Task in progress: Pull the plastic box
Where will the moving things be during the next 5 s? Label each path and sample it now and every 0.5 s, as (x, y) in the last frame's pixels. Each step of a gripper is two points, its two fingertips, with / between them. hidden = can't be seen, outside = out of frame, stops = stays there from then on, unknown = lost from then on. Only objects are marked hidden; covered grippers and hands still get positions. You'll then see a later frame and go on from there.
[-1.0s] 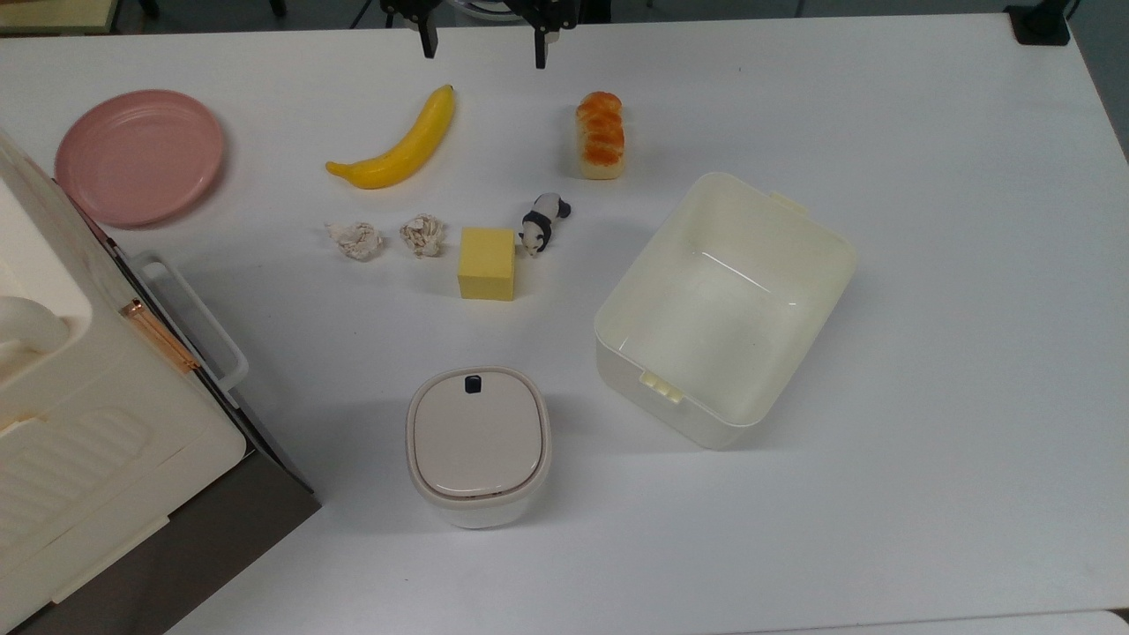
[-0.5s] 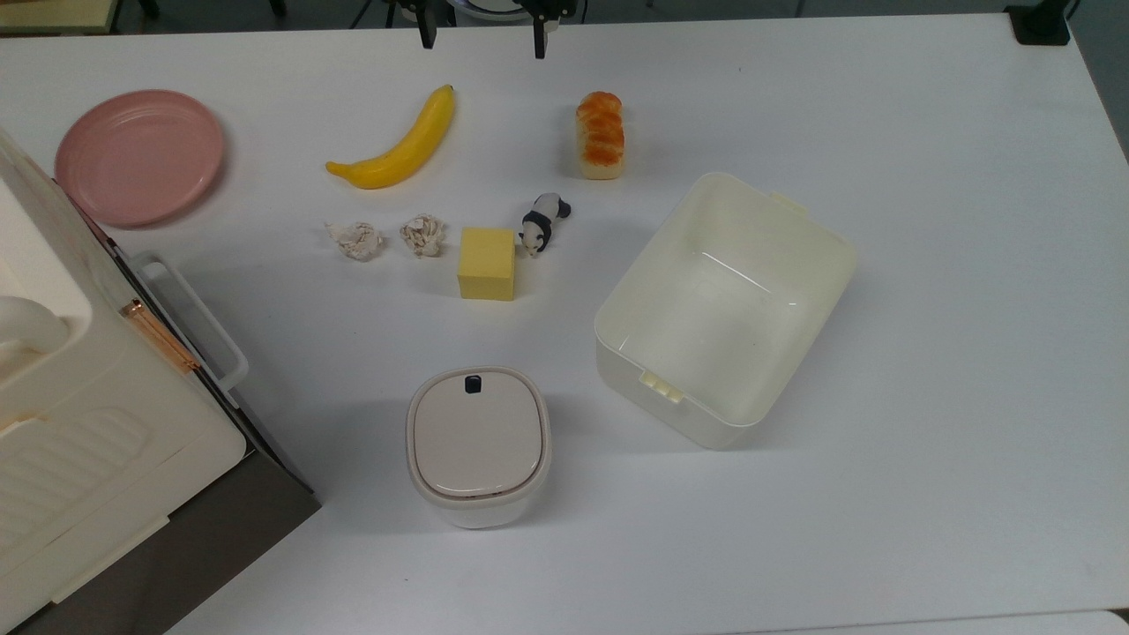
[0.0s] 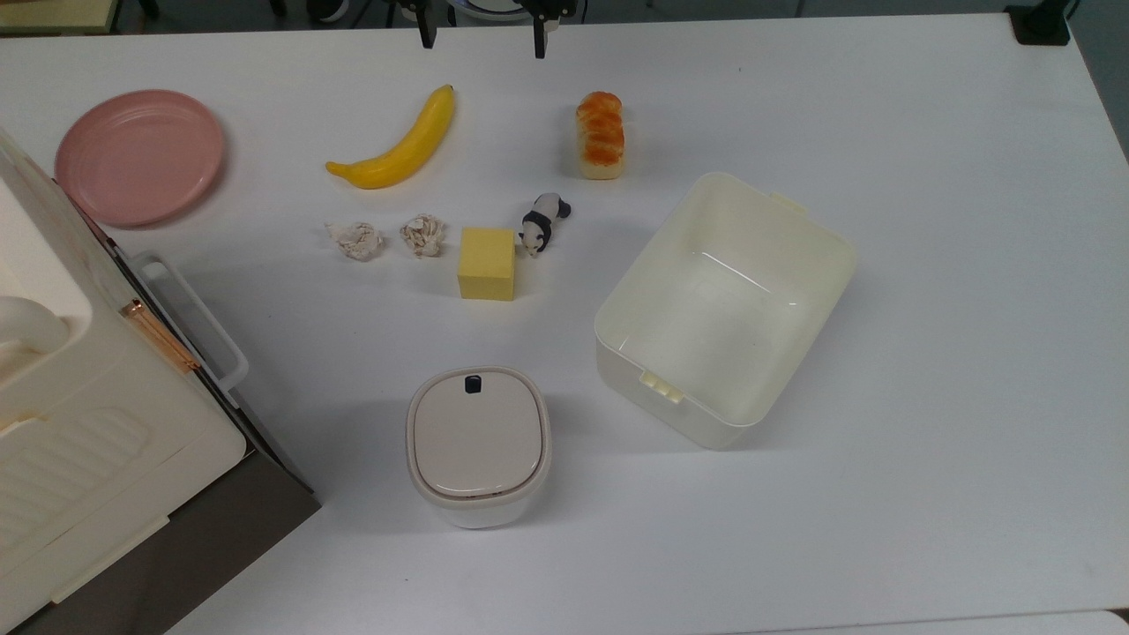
translucent plastic box: (725, 310) (725, 310) (725, 310) (725, 310) (725, 310) (725, 310) (725, 310) (725, 310) (721, 307) (693, 291) (655, 282)
gripper: (434, 45)/(534, 53) (465, 59)/(565, 55) (499, 107)/(584, 66) (626, 208)/(689, 152) (695, 249)/(747, 190) (675, 283)/(718, 225) (664, 295)/(698, 235) (651, 301)/(688, 242) (640, 291)/(678, 234) (604, 269)/(644, 214) (566, 266)/(609, 213)

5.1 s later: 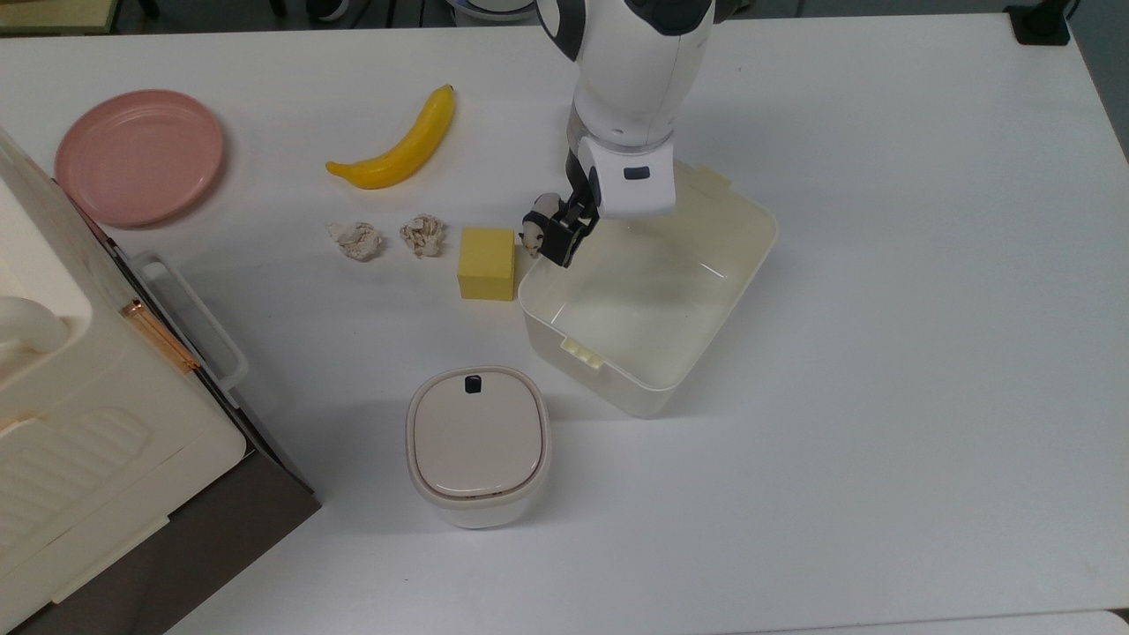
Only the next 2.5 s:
translucent plastic box: (647, 280) (622, 271) stops
gripper: (562, 263)/(606, 210) (536, 249)/(583, 198) (543, 243)/(598, 196) (546, 165)/(643, 159) (351, 5)/(450, 25) (358, 13)/(455, 28)

